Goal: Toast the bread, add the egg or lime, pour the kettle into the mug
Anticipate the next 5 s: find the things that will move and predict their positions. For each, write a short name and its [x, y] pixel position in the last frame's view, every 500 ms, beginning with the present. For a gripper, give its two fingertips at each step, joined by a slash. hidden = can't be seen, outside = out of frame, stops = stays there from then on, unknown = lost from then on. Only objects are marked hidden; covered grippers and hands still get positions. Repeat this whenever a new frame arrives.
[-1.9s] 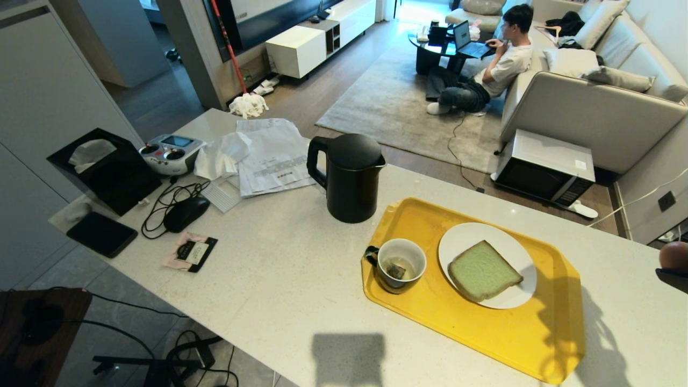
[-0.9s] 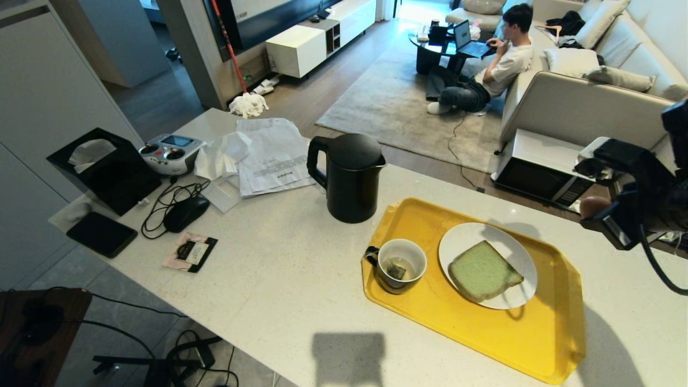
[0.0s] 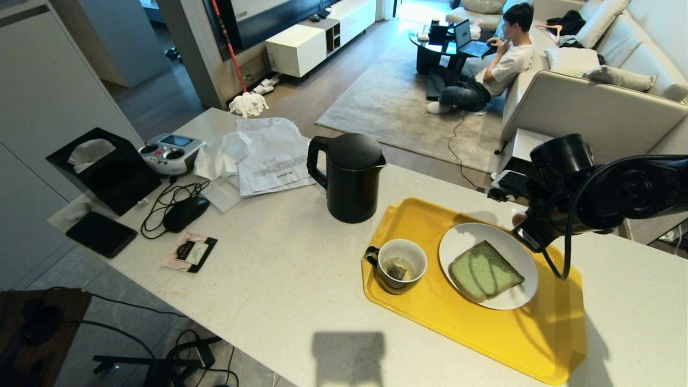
brown egg: [525, 223] [515, 228] [506, 234] [498, 239] stops
robot's right gripper: [522, 234]/[538, 220] [511, 241]/[525, 227] [504, 248]/[517, 234] [496, 247]/[508, 234] [494, 252]/[511, 234] [495, 255]/[521, 228] [516, 244]/[551, 210] [596, 206]/[615, 193] outside outside outside

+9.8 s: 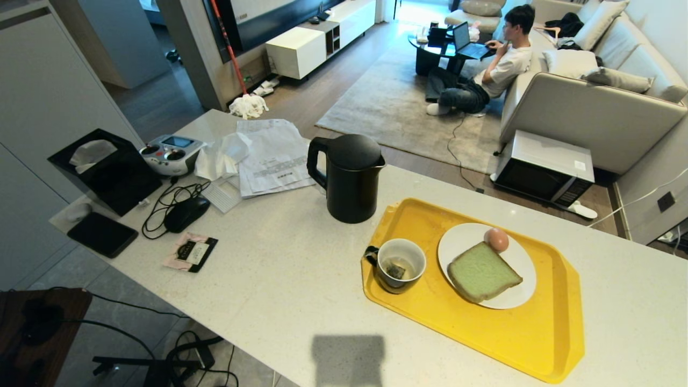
brown egg: [496, 240] [496, 240] [496, 240] [466, 231] [384, 219] [358, 219] stops
black kettle: [349, 177] [349, 177] [349, 177] [317, 179] [221, 200] [188, 209] stops
robot's left gripper: outside outside outside outside outside outside outside outside outside outside [7, 289]/[40, 287]

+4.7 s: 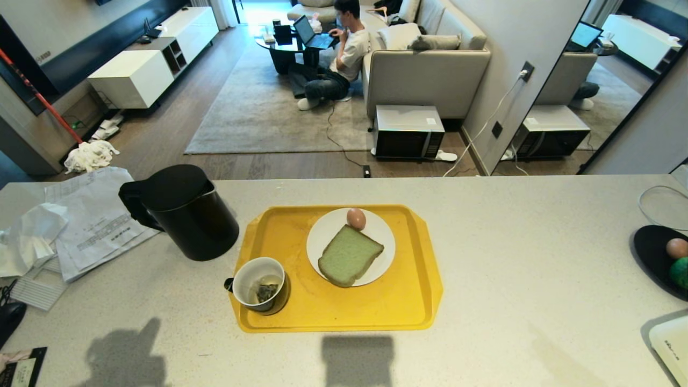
robot's left gripper: outside [32, 288]/[81, 284] [76, 259]/[129, 252] [80, 270]/[133, 261] [90, 267]/[140, 257] [100, 240]/[147, 234] [101, 234]/[148, 228] [97, 219]/[144, 215] [103, 206]/[147, 203] [123, 206]/[164, 204] [127, 205]/[166, 204]

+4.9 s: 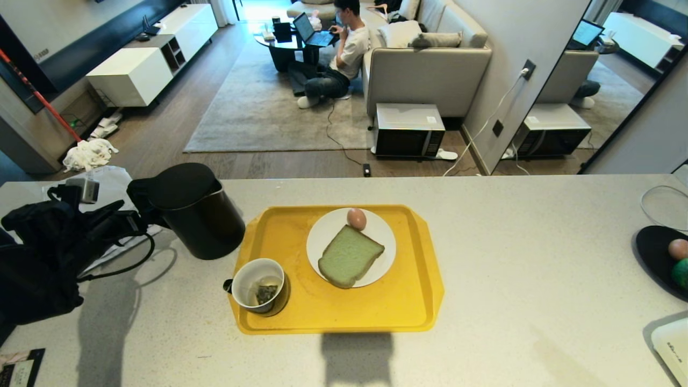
black kettle: [191, 210] [190, 210] [181, 201] [165, 185] [133, 156] [119, 154] [113, 168] [107, 185] [110, 207] [115, 228] [120, 239]
robot's left gripper: [126, 206]/[167, 204] [135, 199]/[154, 198] [139, 195]/[146, 195] [116, 172]/[124, 172] [80, 141]/[89, 140] [63, 132]/[73, 131] [65, 133]/[76, 134] [51, 149]/[63, 150] [46, 172]/[58, 174] [57, 177]/[69, 182] [71, 181]/[82, 188]

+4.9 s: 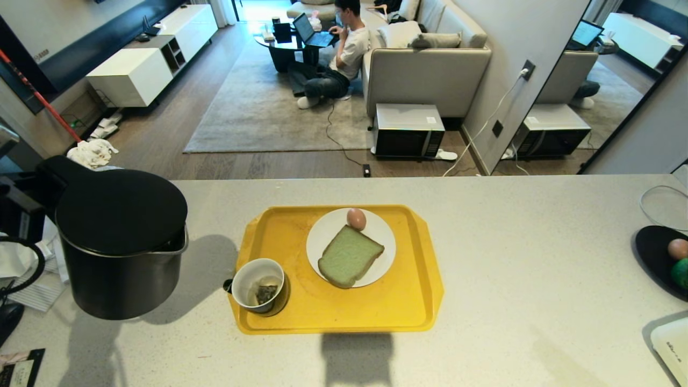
black kettle: [117, 239] [126, 240] [135, 236] [151, 233] [160, 231] [169, 229] [176, 228] [176, 227] [177, 227] stops
robot's left gripper: [69, 181]/[80, 188] [74, 181]/[84, 188] [86, 176]/[96, 184] [108, 171]/[117, 180] [122, 166]/[130, 176] [139, 165]/[146, 175] [147, 162]/[152, 172] [150, 158]/[154, 170] [155, 159]/[159, 170] [159, 160]/[163, 171] [160, 160]/[164, 172]

